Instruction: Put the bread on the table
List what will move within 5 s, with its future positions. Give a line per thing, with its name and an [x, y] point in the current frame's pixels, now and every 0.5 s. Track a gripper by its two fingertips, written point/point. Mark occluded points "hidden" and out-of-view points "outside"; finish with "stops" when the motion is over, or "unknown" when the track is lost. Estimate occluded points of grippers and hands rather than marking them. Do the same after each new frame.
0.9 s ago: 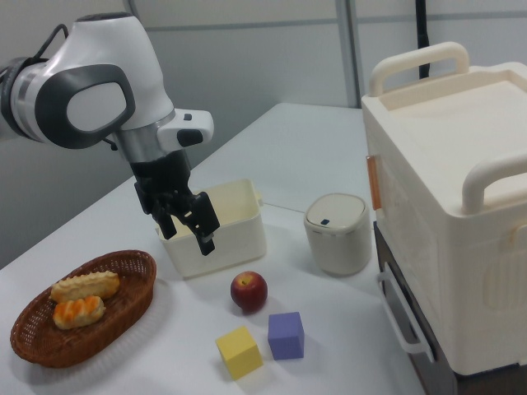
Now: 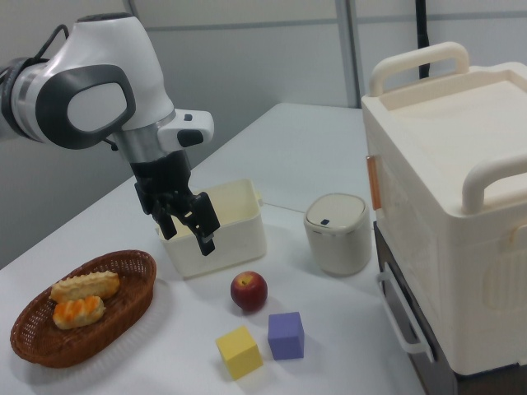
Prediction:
long ridged bread roll: [85, 287] [85, 287] [85, 287] [85, 287] [85, 287] [85, 287] [86, 288] [102, 291] [134, 297] [165, 303] [183, 306]
gripper: [209, 251]/[175, 237] [211, 253]/[176, 239] [175, 243]/[141, 233] [132, 239]/[105, 227] [99, 262]/[76, 250] [99, 278]/[77, 267] [103, 291]/[85, 280] [100, 284]/[97, 282] [121, 253]/[117, 251] [199, 266]/[181, 257] [225, 258]/[198, 242]

